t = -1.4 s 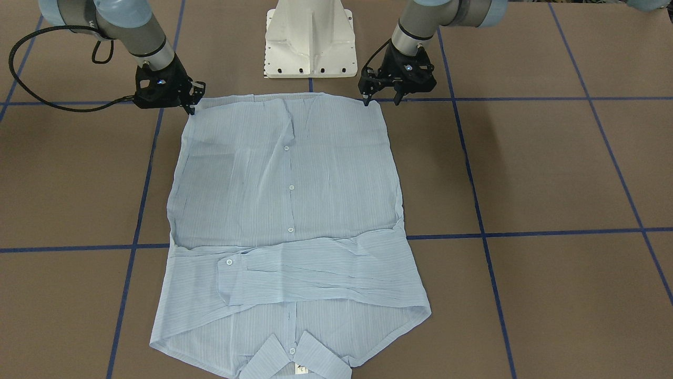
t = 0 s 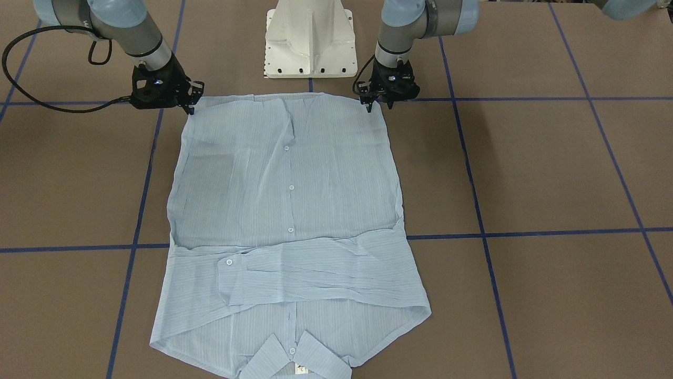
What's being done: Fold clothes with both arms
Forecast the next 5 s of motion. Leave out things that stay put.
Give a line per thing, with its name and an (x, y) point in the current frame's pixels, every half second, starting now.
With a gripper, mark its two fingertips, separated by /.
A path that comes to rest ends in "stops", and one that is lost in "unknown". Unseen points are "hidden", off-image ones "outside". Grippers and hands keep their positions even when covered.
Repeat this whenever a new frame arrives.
light blue button-up shirt: (289, 235) (289, 235) (289, 235) (289, 234) (289, 233) (288, 233) (289, 245) (289, 257) (290, 270) (290, 280) (290, 283)
robot's left gripper: (388, 108)/(368, 111) (388, 110)/(370, 113) (385, 109)/(369, 111) (383, 110)/(371, 112) (376, 110)/(376, 110) (381, 117)/(381, 117) (400, 139)/(400, 139) (412, 149)/(412, 149) (415, 193)/(415, 193) (441, 253)/(440, 253) (434, 284)/(434, 284)
robot's right gripper: (192, 113)/(192, 113) (192, 114)/(192, 114) (190, 113)/(190, 113) (189, 112)/(189, 112) (189, 112)/(189, 112) (179, 116)/(179, 116) (181, 129)/(181, 129) (164, 147)/(164, 147) (148, 198)/(148, 198) (145, 248)/(145, 248) (147, 290)/(147, 290)

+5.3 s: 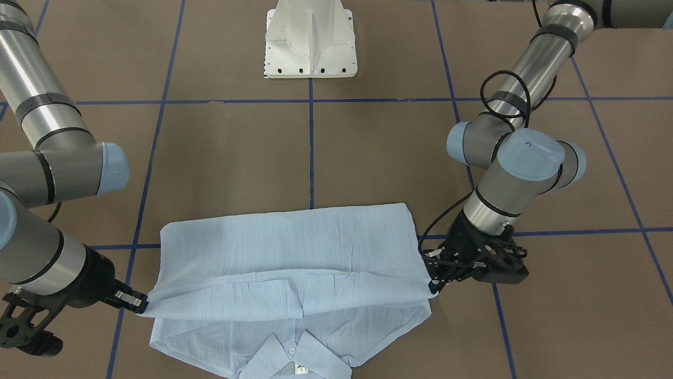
light blue button-up shirt: (290, 284) (290, 285) (290, 286) (290, 287) (290, 287) (290, 287) (290, 287) (290, 287) (290, 287) (290, 287) (266, 259)
robot's left gripper: (432, 291)/(432, 291) (437, 302)/(436, 302) (433, 306)/(433, 306) (434, 306)/(432, 306) (448, 304)/(420, 305) (451, 298)/(413, 300) (447, 296)/(410, 298) (447, 294)/(410, 296) (450, 292)/(414, 294) stops
robot's right gripper: (143, 308)/(143, 308) (142, 320)/(142, 320) (141, 322)/(141, 322) (144, 323)/(144, 323) (158, 325)/(138, 317) (173, 290)/(134, 280) (186, 257)/(150, 250) (187, 243)/(156, 239) (183, 243)/(156, 239) (174, 242)/(167, 241) (166, 221)/(166, 221)

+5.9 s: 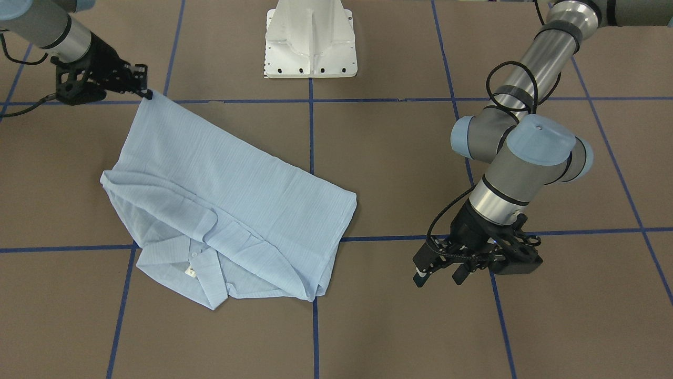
light blue button-up shirt: (222, 208) (224, 171) (226, 137) (226, 137) (226, 137) (226, 137) (226, 137) (226, 137) (226, 137) (226, 137) (243, 155)
robot's left gripper: (454, 283)/(418, 284) (457, 277)/(421, 277) (453, 272)/(417, 271) (414, 235)/(379, 229) (355, 177)/(322, 174) (338, 157)/(306, 160) (338, 159)/(307, 164) (339, 166)/(311, 171) (335, 168)/(313, 172) (329, 169)/(318, 171) (324, 169)/(323, 169)
robot's right gripper: (152, 97)/(152, 97) (198, 25)/(198, 25) (208, 21)/(195, 27) (229, 45)/(198, 62) (227, 72)/(193, 89) (220, 81)/(186, 97) (220, 87)/(185, 102) (217, 91)/(182, 105) (216, 91)/(181, 105) (214, 92)/(179, 106) (208, 97)/(172, 109)

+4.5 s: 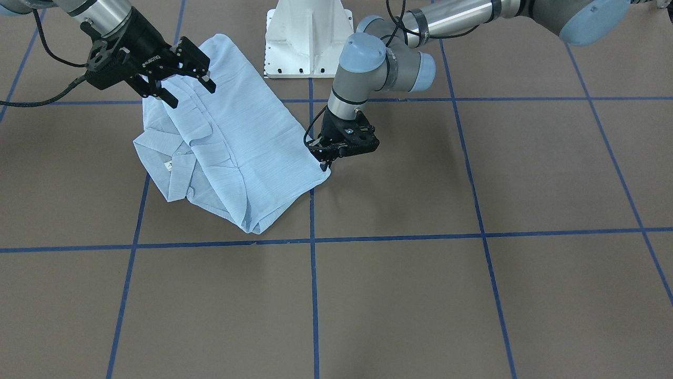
light blue button-up shirt: (226, 137) (244, 155) (261, 174) (277, 192) (288, 210) (294, 221) stops
robot's left gripper: (328, 169)/(319, 171) (324, 170)/(324, 170) (354, 209)/(353, 209) (365, 269)/(364, 269) (357, 303)/(356, 303) (366, 308)/(355, 310) (399, 291)/(363, 296) (438, 235)/(401, 237) (446, 194)/(408, 193) stops
robot's right gripper: (214, 92)/(179, 106) (207, 97)/(172, 109) (205, 99)/(169, 111) (204, 100)/(168, 111) (203, 98)/(167, 110) (204, 100)/(168, 111) (219, 106)/(182, 115) (266, 111)/(226, 116) (281, 129)/(244, 133) (290, 131)/(256, 135) (286, 133)/(253, 136)

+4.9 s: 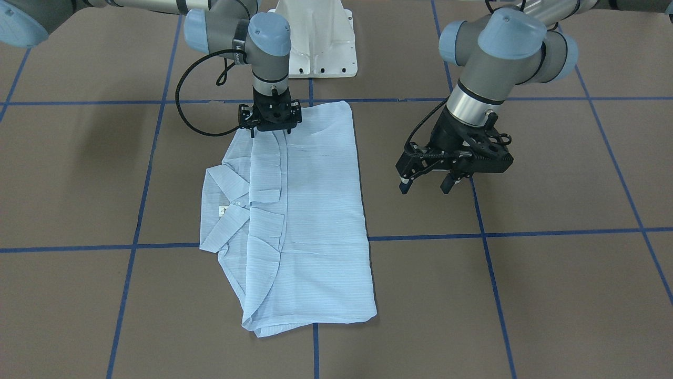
robot's left gripper: (442, 192)/(404, 192) (441, 194)/(403, 194) (439, 194)/(401, 194) (432, 192)/(394, 192) (426, 191)/(389, 191) (424, 190)/(387, 190) (423, 190)/(386, 190) (423, 191)/(386, 190) (424, 193)/(388, 192) stops
robot's right gripper: (287, 133)/(254, 137) (279, 133)/(246, 136) (271, 135)/(237, 137) (257, 133)/(223, 135) (245, 136)/(211, 137) (207, 136)/(170, 138) (206, 132)/(168, 135) (252, 149)/(215, 155) (265, 184)/(229, 194) (263, 195)/(228, 205) (249, 202)/(212, 213)

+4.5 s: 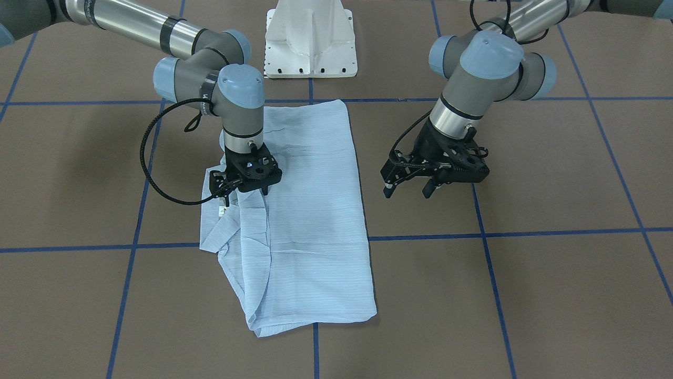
robot's left gripper: (423, 197)/(387, 196) (421, 196)/(385, 195) (414, 192)/(379, 192) (409, 185)/(374, 185) (364, 140)/(333, 141) (344, 113)/(316, 119) (345, 105)/(319, 112) (346, 105)/(320, 113) stops
robot's right gripper: (263, 195)/(228, 205) (248, 203)/(212, 213) (184, 223)/(142, 237) (177, 209)/(135, 226) (190, 167)/(149, 183) (197, 148)/(156, 162) (204, 141)/(163, 154) stops

